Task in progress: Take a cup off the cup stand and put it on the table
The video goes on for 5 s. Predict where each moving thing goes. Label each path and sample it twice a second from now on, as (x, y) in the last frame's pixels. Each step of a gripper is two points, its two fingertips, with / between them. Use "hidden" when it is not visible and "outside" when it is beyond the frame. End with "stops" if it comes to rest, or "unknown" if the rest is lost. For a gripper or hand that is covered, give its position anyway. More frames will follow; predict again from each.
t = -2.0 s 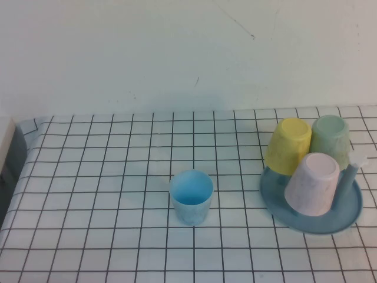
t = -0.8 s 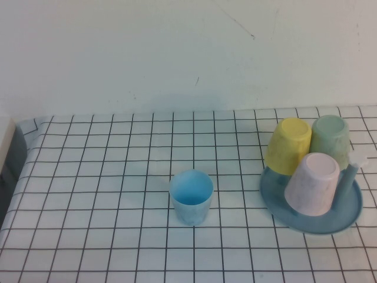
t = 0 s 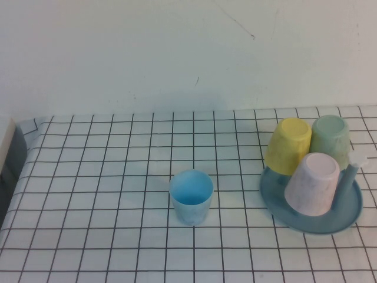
pink cup: (312, 184) (312, 184) (312, 184) (312, 184) (312, 184) (312, 185) (312, 182) (309, 145) (265, 102) (182, 128) (120, 173)
robot's left gripper: outside outside outside (2, 220)/(2, 220) (4, 227)/(4, 227) (7, 228)/(7, 228) (12, 227)/(12, 227) (40, 220)/(40, 220) (84, 188)/(89, 184) (100, 180)/(111, 151) (109, 164)/(111, 159)
robot's right gripper: outside outside outside (360, 157)/(360, 156) (312, 177)/(319, 145) (309, 183)/(317, 153) (310, 193)/(315, 168) (307, 143)/(317, 121) (266, 86)/(279, 72) (174, 138)/(175, 129) (134, 171)/(133, 150)

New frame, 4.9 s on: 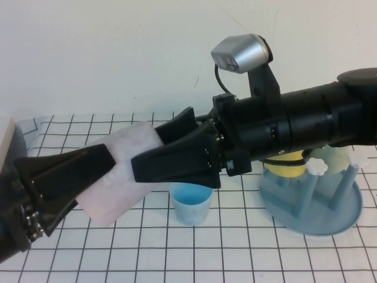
pink cup: (121, 173) (117, 177) (124, 181) (177, 155) (209, 158) (218, 164) (209, 164) (190, 169) (171, 174) (164, 176) (164, 176)
blue cup: (191, 197) (191, 197) (191, 197) (191, 197) (202, 196) (211, 194) (215, 192) (221, 190) (226, 187) stops
robot's left gripper: (106, 168)/(112, 154) (114, 166)/(115, 165) (116, 175)/(117, 175) (185, 118)/(186, 118) (233, 169)/(234, 169) (239, 173)/(240, 174) (234, 150)/(235, 150) (211, 144)/(212, 145) (178, 169)/(179, 170) (170, 168)/(189, 179) (157, 95)/(159, 96)
robot's right gripper: (134, 170)/(133, 150) (138, 171)/(136, 146) (241, 90)/(241, 87) outside outside outside outside outside outside outside outside

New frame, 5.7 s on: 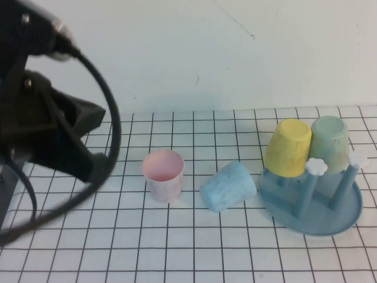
robot's left gripper: (102, 116)/(102, 116) (117, 205)/(117, 205) (120, 176)/(120, 176) (42, 223)/(42, 223) outside outside outside stops

